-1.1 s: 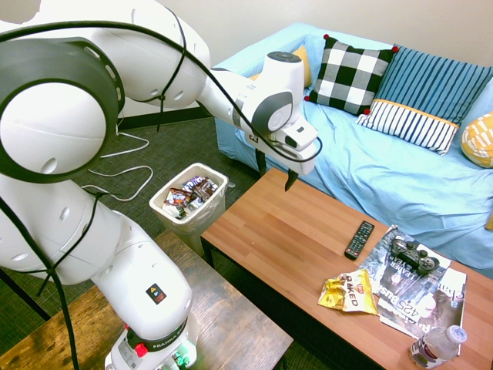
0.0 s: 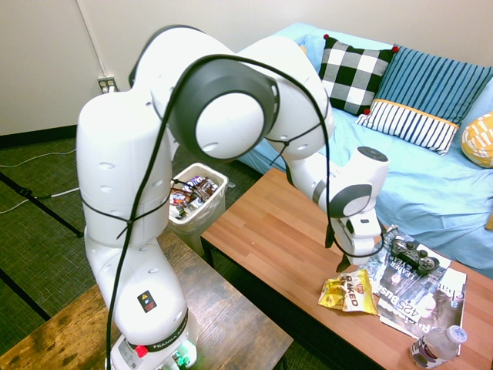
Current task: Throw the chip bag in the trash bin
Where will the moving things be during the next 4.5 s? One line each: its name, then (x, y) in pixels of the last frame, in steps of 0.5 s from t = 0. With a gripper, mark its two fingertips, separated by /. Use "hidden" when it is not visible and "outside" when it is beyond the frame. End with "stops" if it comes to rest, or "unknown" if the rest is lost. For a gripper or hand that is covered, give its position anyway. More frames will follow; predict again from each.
yellow chip bag: (348, 293) (348, 293) (348, 294) (348, 294) (347, 290) (339, 266) (304, 206) (247, 160) (205, 159) (190, 168)
gripper: (340, 270)/(330, 247) (349, 288)/(342, 266) (352, 297)/(348, 276) (351, 296)/(347, 276) (351, 293)/(348, 277) (349, 266)/(348, 262) (309, 189)/(309, 189) (243, 145)/(243, 145) (203, 143)/(203, 143) (189, 161)/(189, 161)

